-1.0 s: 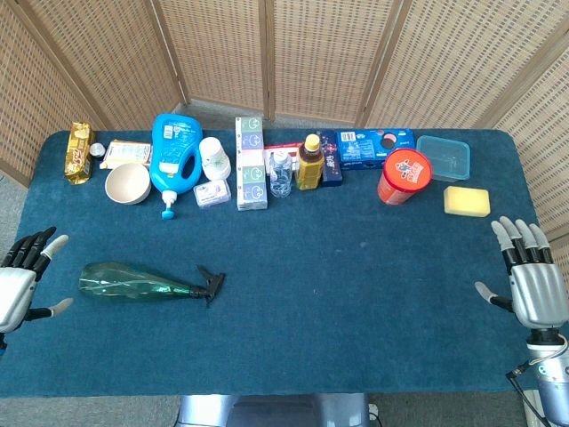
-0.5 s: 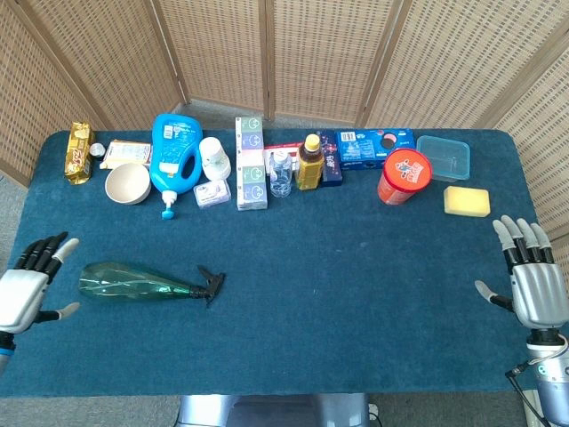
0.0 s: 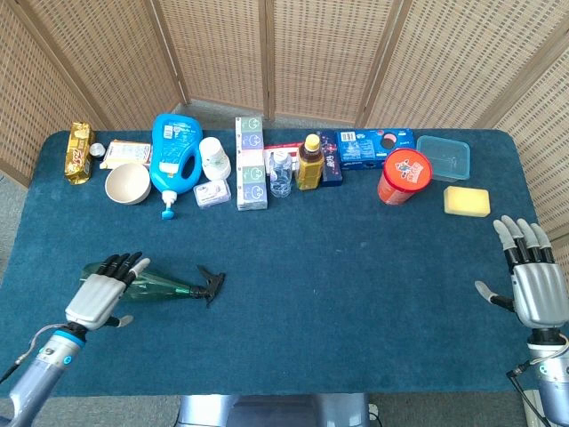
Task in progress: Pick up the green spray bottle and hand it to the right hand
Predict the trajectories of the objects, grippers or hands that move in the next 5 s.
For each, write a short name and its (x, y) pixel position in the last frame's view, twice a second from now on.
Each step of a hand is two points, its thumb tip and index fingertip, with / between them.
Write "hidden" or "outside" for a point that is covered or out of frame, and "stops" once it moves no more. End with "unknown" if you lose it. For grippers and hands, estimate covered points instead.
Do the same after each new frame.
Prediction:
green spray bottle: (145, 283) (142, 286) (143, 284) (158, 269) (201, 270) (237, 260) (266, 258) (288, 262) (297, 264) stops
left robot hand: (132, 318)/(148, 260) (132, 315)/(148, 262) (137, 310)/(150, 261) (162, 297)/(166, 247) (206, 301)/(216, 249) (239, 292)/(251, 238) (265, 291)/(279, 238) (284, 297)/(297, 240) (293, 300)/(307, 242) (296, 302)/(314, 246) (295, 302)/(312, 243)
right robot hand: (477, 282)/(495, 222) (481, 281)/(503, 219) (478, 280)/(501, 218) (468, 280)/(495, 216) (434, 284)/(443, 204) (391, 295)/(378, 204) (352, 287)/(336, 194) (327, 286)/(306, 194) (317, 282)/(305, 187) (317, 270)/(304, 206) (317, 267)/(307, 215)

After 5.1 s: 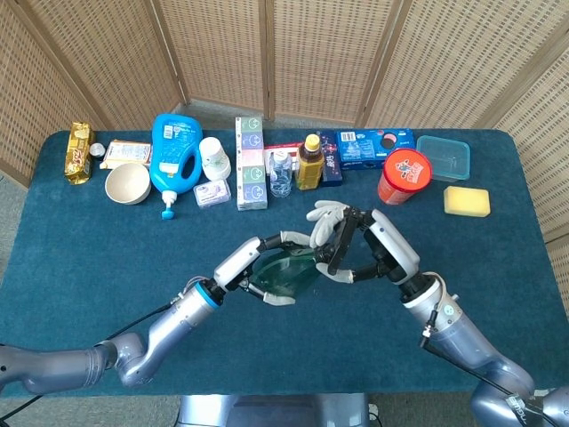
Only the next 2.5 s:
green spray bottle: (299, 266) (294, 265) (299, 261) (320, 259) (338, 253) (346, 251)
left robot hand: (294, 302)/(311, 242) (284, 297)/(295, 216) (265, 289)/(274, 214) (216, 280)/(220, 205) (123, 283)/(115, 209) (80, 299)/(65, 227)
right robot hand: (317, 266)/(308, 216) (321, 268)/(312, 219) (327, 266)/(320, 217) (340, 262)/(335, 213) (352, 257)/(352, 210) (360, 254)/(360, 208)

